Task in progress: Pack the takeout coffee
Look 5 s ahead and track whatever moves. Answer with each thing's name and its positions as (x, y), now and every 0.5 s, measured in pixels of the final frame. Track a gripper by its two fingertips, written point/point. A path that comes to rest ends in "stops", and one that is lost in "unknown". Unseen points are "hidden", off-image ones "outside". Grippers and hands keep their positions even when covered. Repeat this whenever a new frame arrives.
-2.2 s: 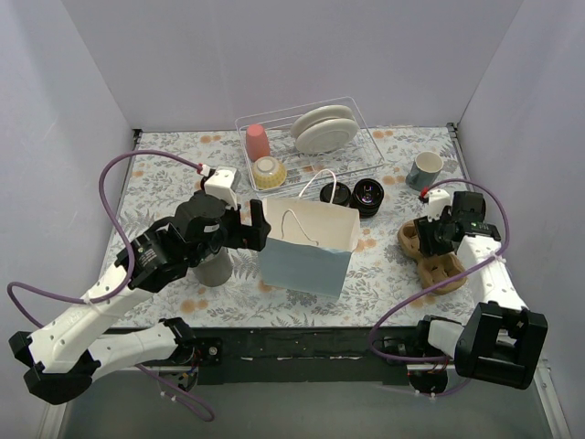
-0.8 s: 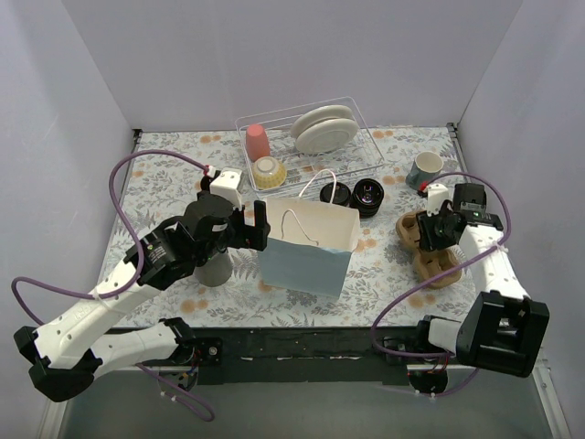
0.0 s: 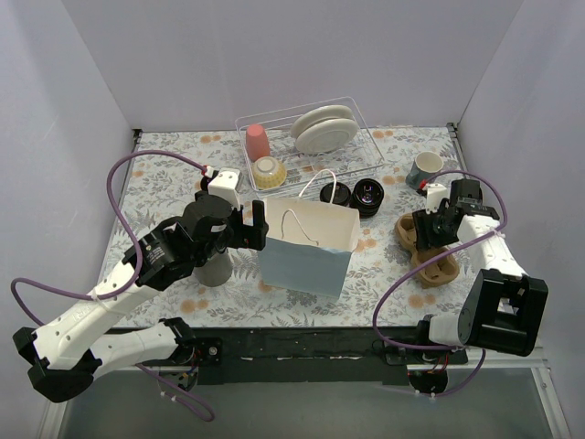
brown pulp cup carrier: (427, 249) (428, 249) (428, 249) (429, 246) (432, 240) (410, 211) (366, 166) (319, 179) (316, 204) (314, 218) (306, 232)
robot's left gripper: (230, 218)/(267, 225) (229, 218)/(267, 225) (230, 218)/(267, 225) (227, 218)/(264, 225) (227, 218)/(264, 225) (226, 218)/(263, 224) (229, 215)/(265, 219) (229, 214)/(256, 211) (242, 216)/(259, 214) (253, 217)/(255, 217) (254, 216)/(256, 216)
robot's right gripper: (417, 246)/(432, 242) (425, 240)/(437, 237) (424, 241)/(438, 237) (420, 249)/(435, 245) (423, 244)/(434, 242) (429, 224)/(439, 222) (380, 158)/(390, 150) (315, 184)/(321, 173) (312, 210)/(317, 199) (310, 220)/(315, 210) (302, 239)/(306, 228)

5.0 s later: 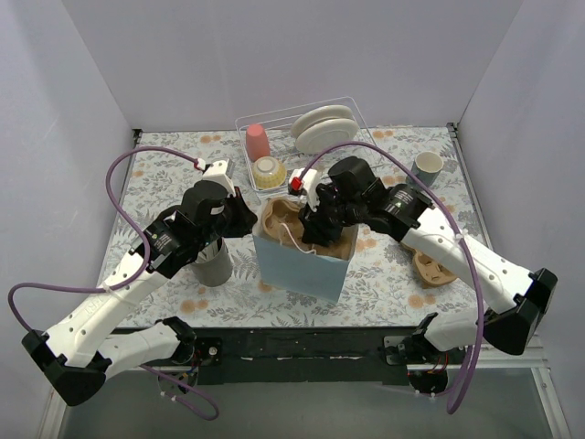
brown pulp cup carrier: (306, 231) (306, 235) (308, 244) (306, 252) hidden hidden hidden hidden hidden hidden (291, 262)
robot's left gripper: (254, 216)/(256, 216) (255, 216)/(257, 216) (258, 219)/(259, 219) (247, 222)/(268, 221) (243, 218)/(268, 219) (254, 212)/(271, 212) (265, 202)/(266, 202) (249, 206)/(271, 204) (246, 201)/(261, 199) (258, 206)/(259, 206) (250, 221)/(251, 221)
robot's right gripper: (302, 239)/(306, 228) (303, 243)/(308, 233) (306, 256)/(311, 246) (303, 254)/(315, 233) (300, 216)/(327, 193) (319, 189)/(349, 172) (317, 179)/(348, 166) (319, 151)/(354, 142) (314, 157)/(347, 147) (321, 157)/(353, 146) (346, 170)/(376, 165)

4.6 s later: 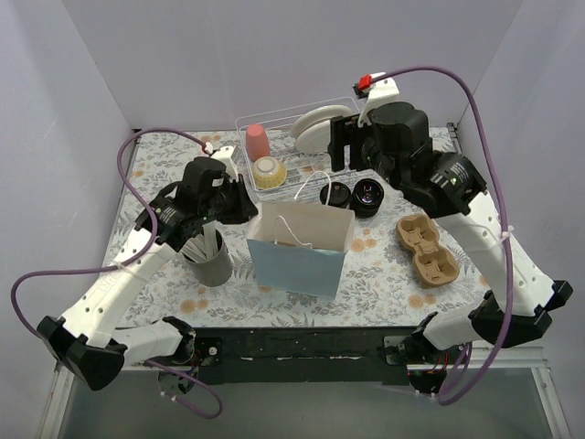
light blue paper bag: (300, 248) (297, 256) (296, 262) (292, 267) (291, 268) (291, 268) (291, 268) (292, 267) (292, 267) (292, 266) (292, 255)
black lidded coffee cup: (335, 199) (335, 199) (335, 199) (335, 199) (335, 199) (335, 199) (335, 199) (335, 199) (335, 199) (333, 194) (337, 161)
robot's left gripper: (256, 210)/(257, 210) (252, 225)/(253, 226) (253, 236)/(254, 237) (247, 238)/(248, 238) (247, 237)/(248, 238) (247, 236)/(248, 237) (248, 236)/(249, 236) (248, 233)/(250, 234) (248, 233)/(250, 234) (247, 232)/(248, 233) (248, 219)/(249, 219)
robot's right gripper: (331, 146)/(363, 138) (342, 177)/(370, 172) (329, 191)/(351, 186) (321, 190)/(345, 184) (324, 193)/(348, 186) (323, 195)/(347, 188) (320, 198)/(347, 189) (323, 198)/(349, 189) (324, 201)/(349, 193) (326, 200)/(347, 193) (325, 162)/(349, 152)

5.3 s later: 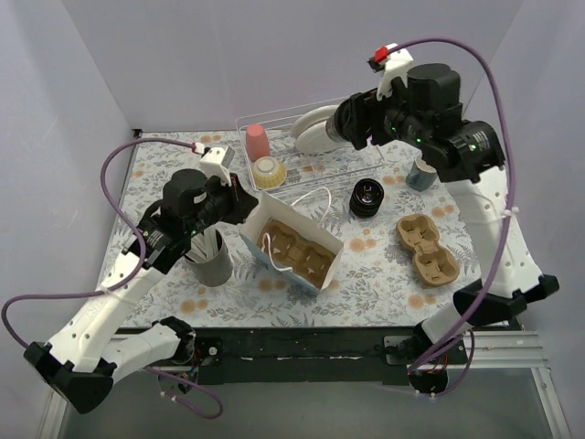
light blue paper bag: (292, 242) (297, 232) (298, 235) (296, 238) (295, 242) (292, 246) (294, 245) (302, 239) (307, 238) stops
brown pulp cup carrier: (296, 252) (300, 242) (299, 242) (297, 245) (294, 247) (292, 250) (295, 246) (302, 232) stops
black lidded coffee cup: (345, 124) (316, 142) (293, 202) (296, 217) (299, 232) (302, 244) (305, 247) hidden hidden hidden hidden
robot's left gripper: (256, 199)/(257, 199) (257, 190)/(259, 190) (254, 195)/(255, 195) (250, 203)/(254, 202) (238, 219)/(254, 218) (243, 228)/(256, 227) (255, 226)/(256, 226) (269, 214)/(270, 214) (254, 226)/(269, 234) (254, 234)/(267, 239) (260, 241)/(261, 241)
robot's right gripper: (344, 129)/(371, 116) (326, 156)/(344, 131) (305, 216)/(315, 186) (308, 228)/(321, 202) (303, 248)/(315, 220) (304, 260)/(315, 232) (307, 252)/(319, 224) (318, 250)/(329, 222) (318, 254)/(328, 226) (313, 254)/(322, 226) (318, 251)/(323, 224)

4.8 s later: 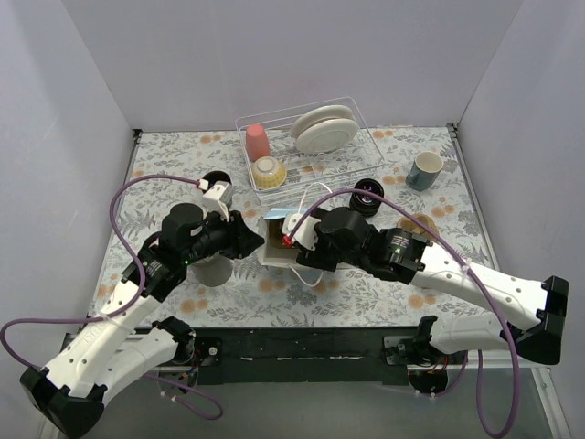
robot's left gripper: (258, 237)/(263, 239) (261, 243)/(262, 243) (263, 245)/(264, 245) (265, 248)/(266, 248) (266, 249)/(267, 250) stops
robot's right gripper: (313, 251)/(321, 223) (323, 255)/(324, 228) (323, 252)/(322, 226) (325, 253)/(321, 228) (321, 251)/(317, 226) (318, 251)/(314, 225) (328, 243)/(325, 218) stops

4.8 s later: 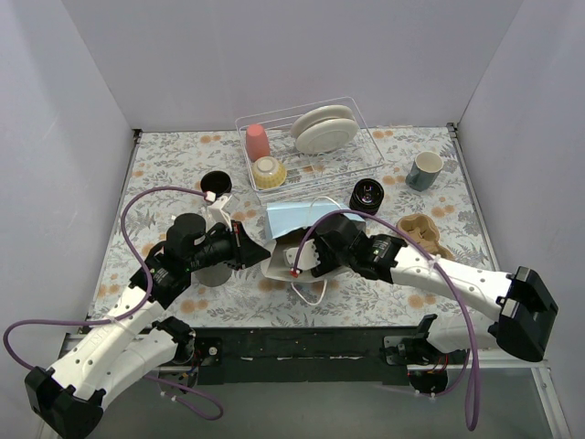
robot's right gripper: (326, 247)/(320, 223) (327, 244)/(322, 220) (325, 242)/(320, 218) (325, 240)/(321, 216) (326, 241)/(321, 214) (326, 249)/(320, 219) (325, 250)/(320, 221) (321, 253)/(318, 226) (319, 248)/(318, 236) (314, 244)/(314, 236) (327, 234)/(327, 228)

